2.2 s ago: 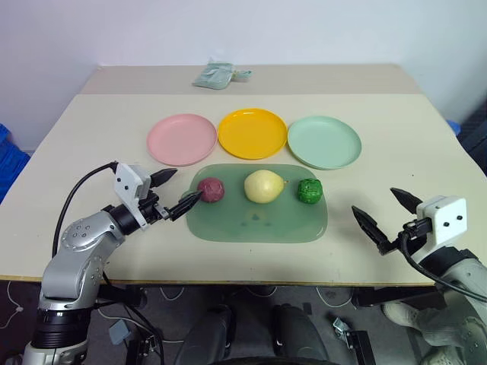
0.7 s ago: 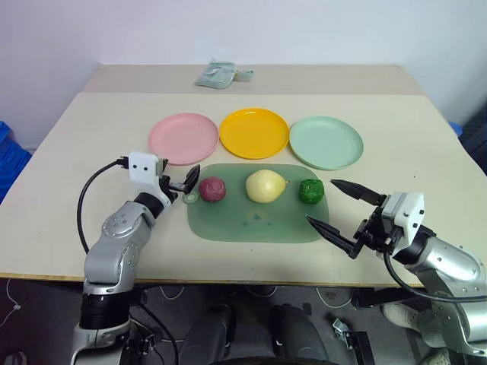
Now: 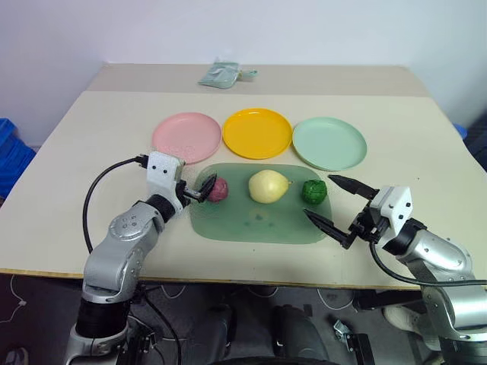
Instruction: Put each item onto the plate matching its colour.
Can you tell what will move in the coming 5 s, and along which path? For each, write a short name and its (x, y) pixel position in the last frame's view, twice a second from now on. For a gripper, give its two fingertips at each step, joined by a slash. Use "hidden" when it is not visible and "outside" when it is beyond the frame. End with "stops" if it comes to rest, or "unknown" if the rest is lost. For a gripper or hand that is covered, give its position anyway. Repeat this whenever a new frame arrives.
purple-red onion: (215, 189) (215, 183) (213, 177) (211, 173) (204, 158) (191, 136) (190, 132) (182, 132) (182, 136) (185, 138) (188, 140)
left gripper: (183, 164)/(216, 173) (189, 182)/(218, 190) (195, 177)/(223, 184) (198, 172)/(222, 179) (191, 155)/(214, 159) (178, 132)/(201, 134) (177, 129)/(200, 129) (170, 129)/(193, 129) (162, 129)/(195, 129) (172, 126)/(208, 128) (193, 122)/(226, 129)
right gripper: (304, 209)/(328, 176) (302, 204)/(328, 172) (302, 202)/(330, 172) (303, 202)/(331, 171) (296, 196)/(323, 164) (281, 186)/(306, 150) (273, 177)/(298, 144) (272, 168)/(297, 139) (272, 168)/(297, 139) (280, 171)/(308, 143) (288, 176)/(318, 151)

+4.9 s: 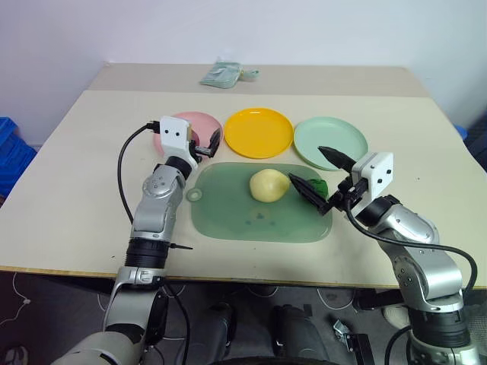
yellow pear: (269, 186) (269, 186) (269, 186) (269, 186) (269, 186) (269, 186) (269, 186) (270, 186) (266, 188) (263, 190) (268, 156)
left gripper: (183, 122)/(221, 128) (199, 133)/(227, 148) (203, 148)/(227, 169) (200, 161)/(224, 184) (202, 165)/(225, 188) (204, 165)/(226, 189) (202, 170)/(224, 194) (192, 169)/(213, 197) (192, 173)/(212, 202) (191, 177)/(212, 206) (190, 174)/(212, 202)
right gripper: (288, 173)/(318, 147) (279, 186)/(306, 160) (270, 196)/(293, 169) (268, 198)/(285, 169) (267, 197)/(285, 169) (264, 197)/(282, 168) (260, 201)/(275, 170) (259, 199)/(275, 168) (257, 201)/(271, 171) (253, 202)/(267, 173) (258, 164)/(273, 142)

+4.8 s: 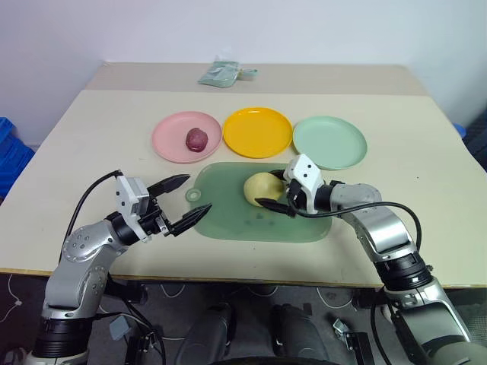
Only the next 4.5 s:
purple-red onion: (196, 140) (189, 141) (180, 141) stops
yellow pear: (264, 189) (275, 106) (258, 123) (240, 138) (243, 134) stops
green bell pepper: (314, 191) (309, 190) (301, 187) (300, 187) (303, 188) (301, 187) (302, 187) (303, 186) (322, 131) (322, 136)
left gripper: (190, 176)/(212, 205) (189, 170)/(213, 198) (183, 170)/(211, 196) (183, 170)/(212, 196) (196, 169)/(221, 197) (208, 179)/(224, 210) (199, 186)/(211, 217) (197, 183)/(210, 215) (204, 170)/(221, 203) (202, 159)/(227, 187)
right gripper: (255, 199)/(268, 173) (263, 110)/(282, 95) (247, 127)/(263, 116) (228, 128)/(250, 120) (271, 99)/(296, 78) (301, 175)/(325, 156) (288, 186)/(310, 168) (291, 189)/(309, 176) (309, 134)/(328, 126) (310, 130)/(330, 126)

